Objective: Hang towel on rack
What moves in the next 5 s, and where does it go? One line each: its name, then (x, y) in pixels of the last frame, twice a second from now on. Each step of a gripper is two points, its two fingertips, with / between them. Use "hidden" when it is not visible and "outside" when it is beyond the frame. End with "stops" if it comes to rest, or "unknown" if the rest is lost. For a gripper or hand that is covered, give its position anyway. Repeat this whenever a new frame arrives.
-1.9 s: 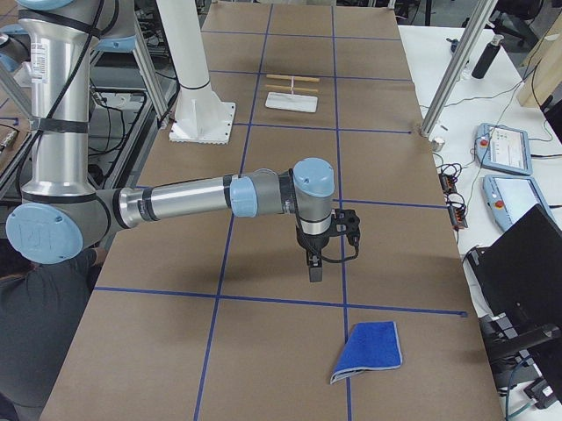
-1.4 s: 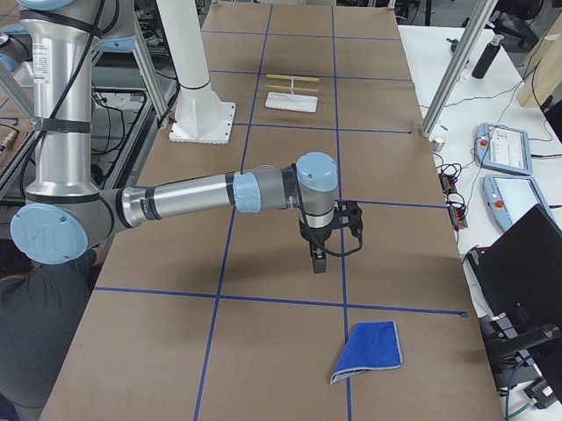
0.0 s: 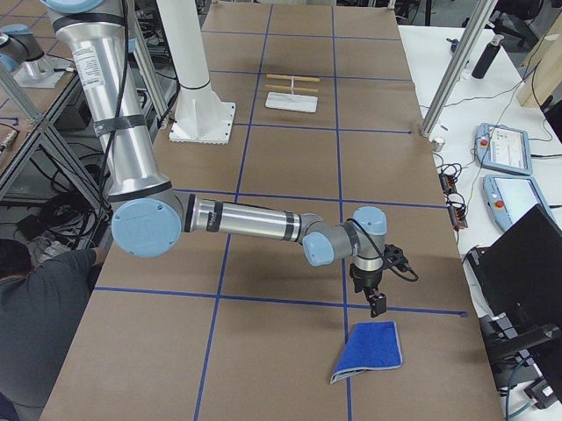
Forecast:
blue towel: (370, 350) (370, 350) (370, 350) (370, 350) (370, 350) (370, 350) (372, 352) (373, 353) (375, 326) (377, 282) (371, 220)
robot's right gripper: (359, 293)/(375, 316) (362, 304)/(380, 324) (362, 316)/(379, 331) (362, 320)/(377, 332) (358, 322)/(373, 334) (358, 326)/(370, 336) (359, 327)/(369, 335) (365, 331)/(367, 333) (379, 325)/(379, 325) (387, 274)/(387, 275) (379, 208)/(380, 209)

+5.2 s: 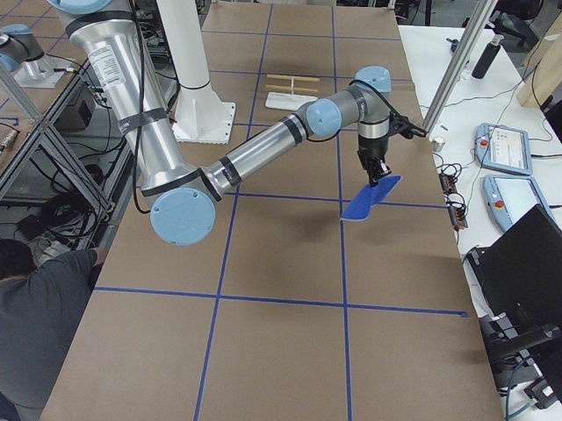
blue towel: (369, 198) (354, 162) (339, 135) (321, 121) (322, 117) (322, 114) (322, 111) (321, 107) (320, 103) (319, 99) (318, 96)
robot's left gripper: outside/(339, 1) (353, 15)/(356, 14) (345, 42)/(357, 39) (333, 61)/(348, 59) (323, 75)/(338, 74) (322, 80)/(337, 80) (324, 84)/(340, 83) (326, 88)/(333, 87) (329, 87)/(330, 87) (329, 84)/(329, 84) (326, 76)/(326, 76)
robot's right gripper: (374, 188)/(375, 189) (356, 141)/(356, 141) (339, 120)/(339, 120) (323, 109)/(324, 109) (324, 101)/(324, 101) (325, 97)/(326, 97) (322, 95)/(322, 95) (321, 93)/(322, 93) (321, 93)/(321, 93) (320, 98)/(327, 101) (328, 107)/(341, 115)

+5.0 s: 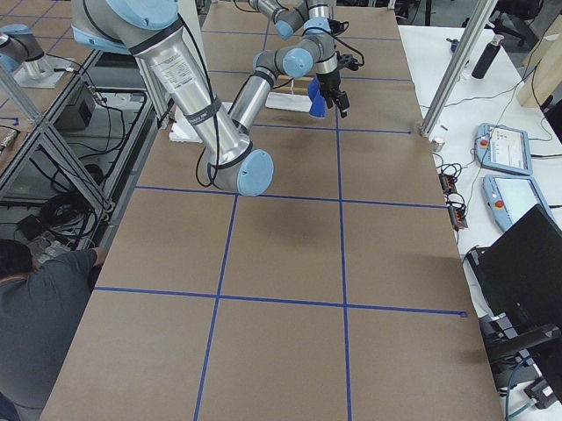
blue towel: (318, 96) (311, 91) (304, 87) stops
robot's left gripper: (325, 75)/(326, 75) (308, 74)/(308, 74) (300, 73)/(300, 73) (304, 64)/(304, 64) (304, 64)/(304, 64) (309, 65)/(309, 65) (313, 66)/(318, 67) (326, 50)/(333, 53) (338, 25)/(340, 33) outside/(337, 5) outside
robot's right gripper: (330, 108)/(343, 116) (344, 125)/(356, 136) (368, 152)/(382, 168) (376, 184)/(395, 201) (376, 201)/(396, 219) (376, 213)/(397, 233) (373, 221)/(393, 243) (360, 254)/(377, 280) (349, 274)/(363, 302) (350, 266)/(360, 296) (350, 263)/(360, 292)

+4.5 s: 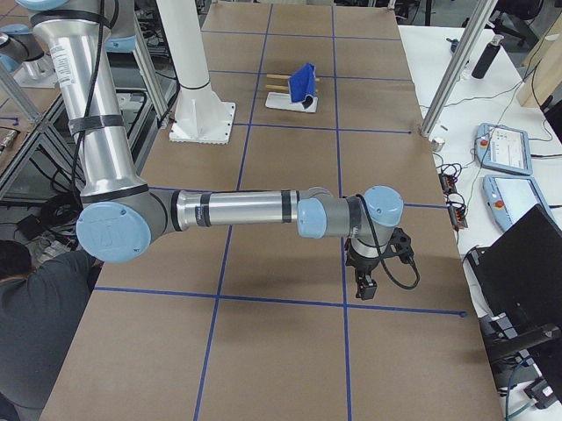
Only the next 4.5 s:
robot's left gripper: outside/(337, 5) outside outside stops

